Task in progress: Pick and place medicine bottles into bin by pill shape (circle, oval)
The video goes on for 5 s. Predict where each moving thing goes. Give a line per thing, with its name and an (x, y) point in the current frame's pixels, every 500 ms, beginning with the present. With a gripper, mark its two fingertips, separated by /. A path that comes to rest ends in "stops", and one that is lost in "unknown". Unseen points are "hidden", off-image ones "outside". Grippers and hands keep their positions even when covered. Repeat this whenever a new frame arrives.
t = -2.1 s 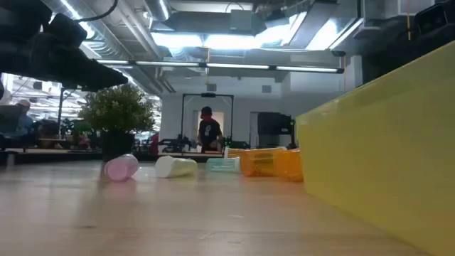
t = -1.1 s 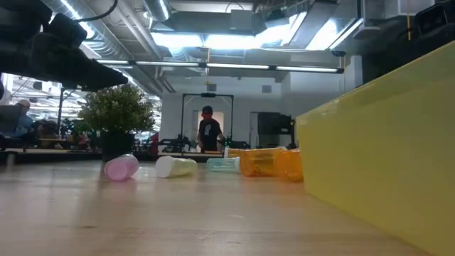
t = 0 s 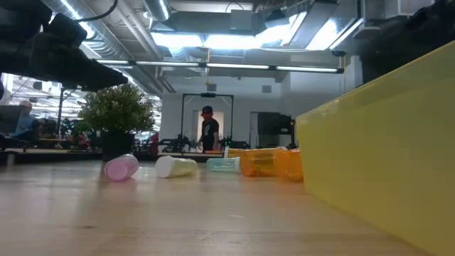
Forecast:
robot's left gripper: (127, 82)/(122, 79) (127, 82)/(122, 79) (127, 82)/(122, 79) (128, 77)/(124, 70) (128, 77)/(124, 68) (128, 77)/(124, 68) (128, 78)/(124, 69) (126, 83)/(123, 75) stops
robot's right gripper: (375, 42)/(361, 57) (360, 27)/(357, 44) (355, 40)/(354, 57) (359, 11)/(351, 34) (331, 35)/(342, 48) (372, 86)/(390, 87) (367, 131)/(380, 130) (374, 156)/(383, 153) (373, 173)/(379, 169) (374, 172)/(379, 170) (363, 145)/(369, 144)

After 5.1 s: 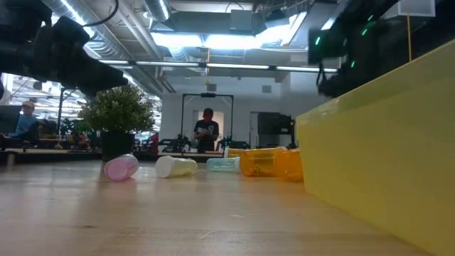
robot's right gripper: (361, 132)/(368, 132) (432, 91)/(445, 94) outside outside outside (380, 104)/(405, 112) (327, 115)/(344, 121) (319, 121)/(331, 125) (330, 150)/(336, 152) (335, 159)/(335, 160) (339, 167)/(343, 166)

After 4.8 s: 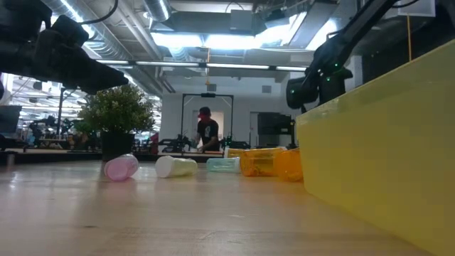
robot's left gripper: (127, 83)/(123, 79) (127, 83)/(123, 79) (127, 83)/(123, 79) (127, 83)/(123, 79) (127, 83)/(123, 79) (127, 83)/(123, 79) (127, 83)/(123, 79) (130, 69)/(126, 60) (132, 35)/(130, 24) (139, 83)/(135, 77) (102, 136)/(89, 133)
robot's right gripper: (340, 166)/(340, 166) (336, 167)/(342, 167) (351, 143)/(357, 143) (374, 75)/(382, 81) outside outside outside (423, 77)/outside (404, 86)/(432, 93) (401, 86)/(429, 93) (423, 82)/(454, 88)

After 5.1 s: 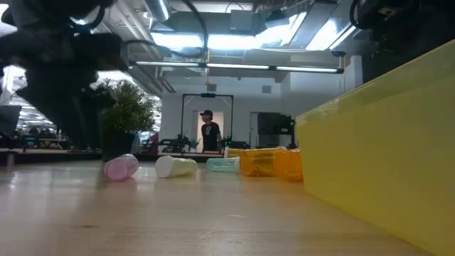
pink medicine bottle: (122, 168) (122, 168) (169, 168) (216, 168) (263, 168) (263, 168) (263, 168) (261, 168) (261, 168) (262, 168) (271, 169)
pale yellow medicine bottle: (176, 167) (176, 167) (202, 167) (228, 166) (255, 166) (255, 166) (252, 166) hidden hidden hidden hidden
teal medicine bottle: (224, 165) (224, 165) (228, 164) (232, 164) (237, 164) (237, 164) (232, 164) (227, 164) (227, 164) (230, 164) (247, 167)
large orange medicine bottle: (294, 165) (294, 165) (294, 165) (294, 165) (294, 165) (294, 165) (294, 165) (294, 165) (294, 165) (294, 165) (305, 166)
orange bottle with white cap: (240, 157) (240, 157) (240, 157) (240, 157) (240, 157) (240, 157) (270, 159) (280, 160) stops
robot's left gripper: (97, 148)/(84, 146) (86, 171)/(76, 169) (177, 165)/(177, 165) (272, 137)/(278, 134) (223, 125)/(228, 124) (214, 140)/(221, 142) (251, 165)/(260, 163) (239, 144)/(247, 141) (207, 149)/(209, 150) (217, 168)/(216, 171) (253, 168)/(254, 170)
robot's right gripper: (427, 81)/outside (431, 81)/(452, 90) (421, 82)/(441, 91) (421, 82)/(441, 91) (437, 78)/outside (434, 78)/(452, 88) (434, 79)/(452, 89) (433, 78)/(451, 88) (433, 78)/(451, 88) (433, 78)/(451, 88) (429, 76)/(448, 87)

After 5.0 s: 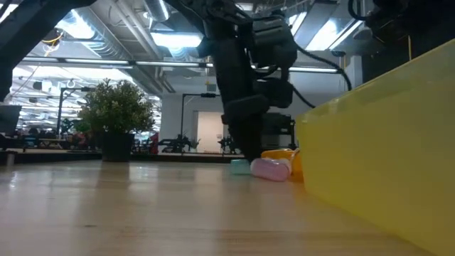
teal medicine bottle: (247, 167) (252, 168) (264, 139) (276, 111) (307, 79) (393, 41) hidden hidden hidden hidden hidden
robot's left gripper: (253, 168)/(254, 170) (268, 165)/(272, 166) (265, 167)/(267, 168) (265, 164)/(266, 164) (328, 60)/(331, 54) (399, 20)/(400, 17) (379, 46)/(381, 42) (268, 27)/(269, 21) outside (165, 19)/(164, 15) (138, 30)/(134, 27)
robot's right gripper: (429, 76)/(448, 87) (428, 73)/(446, 85) outside outside/(427, 11) outside outside outside outside (395, 38)/(414, 46) (388, 47)/(408, 53) (380, 49)/(401, 55)

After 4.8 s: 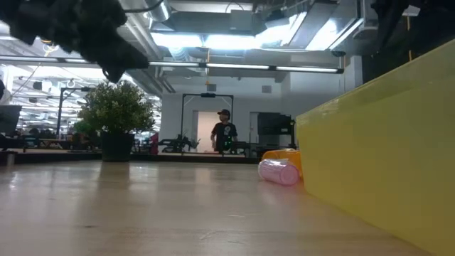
robot's left gripper: (148, 64)/(146, 61) (132, 45)/(128, 41) (121, 53)/(117, 50) (116, 50)/(112, 47) (116, 49)/(112, 46) (116, 49)/(112, 46) (115, 56)/(111, 53) (115, 56)/(111, 53) (115, 55)/(111, 52) (134, 76)/(131, 73) (136, 78)/(133, 76)
robot's right gripper: (383, 48)/(404, 55) (377, 47)/(399, 54) (387, 83)/(408, 88) (433, 147)/outside (432, 163)/(451, 157) (453, 185)/outside (426, 179)/(438, 175) (423, 163)/(433, 159) (397, 88)/(409, 88) outside outside

